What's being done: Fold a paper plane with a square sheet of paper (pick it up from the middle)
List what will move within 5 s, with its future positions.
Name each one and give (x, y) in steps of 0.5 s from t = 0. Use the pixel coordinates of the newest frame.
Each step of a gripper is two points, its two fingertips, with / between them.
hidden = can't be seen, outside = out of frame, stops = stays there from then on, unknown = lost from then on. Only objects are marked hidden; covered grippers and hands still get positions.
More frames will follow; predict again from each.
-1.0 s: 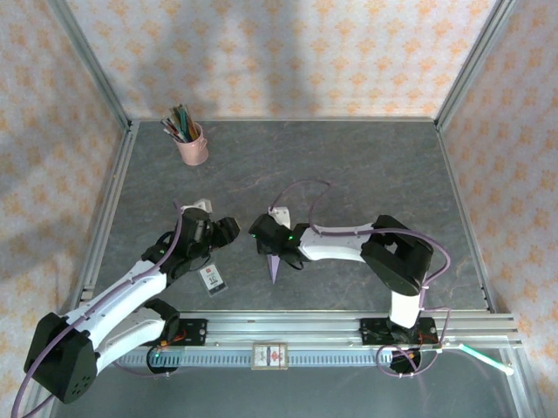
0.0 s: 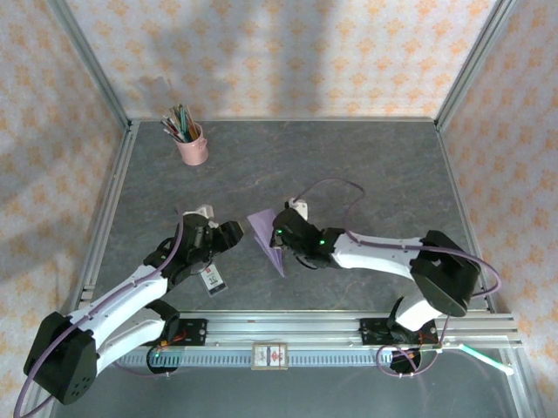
purple paper plane: (268, 236) (277, 243) (283, 248) (284, 249) (286, 249) (287, 244) (285, 240) (283, 241) (282, 241) (282, 242) (287, 231)
robot's left gripper: (226, 236)/(240, 228) (249, 248)/(261, 241) (261, 253)/(268, 250) (267, 254)/(274, 251) (277, 250)/(280, 249) (273, 241)/(274, 241) (270, 235)/(270, 235) (263, 239)/(272, 236) (269, 231)/(283, 229) (280, 235)/(289, 236) (288, 219)/(289, 219)
robot's right gripper: (278, 230)/(278, 230) (288, 241)/(288, 241) (293, 244)/(293, 244) (294, 244)/(294, 244) (295, 245)/(295, 245) (298, 244)/(298, 244) (297, 242)/(298, 243) (294, 239)/(299, 242) (301, 229)/(310, 233) (317, 224)/(328, 228) (326, 223)/(337, 228)

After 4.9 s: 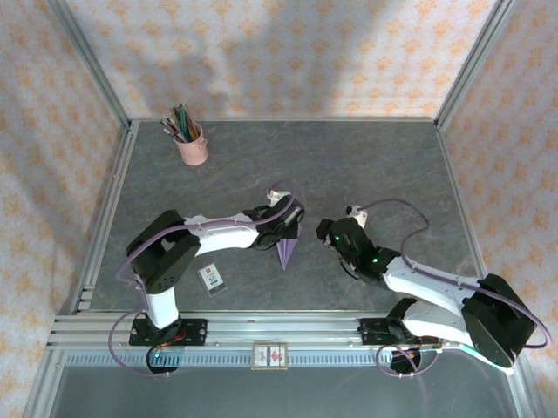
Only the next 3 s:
purple paper plane: (287, 233) (289, 224) stops
robot's left gripper: (286, 224)/(287, 224) (287, 214)/(295, 214) (264, 195)/(284, 192) (141, 198)/(173, 182) (137, 212)/(167, 197) (151, 201)/(180, 191) (150, 199)/(180, 189)
robot's right gripper: (323, 223)/(334, 228) (328, 223)/(339, 228) (333, 199)/(351, 206) (377, 189)/(407, 203) (385, 197)/(415, 209) (385, 192)/(415, 202) (383, 189)/(413, 199)

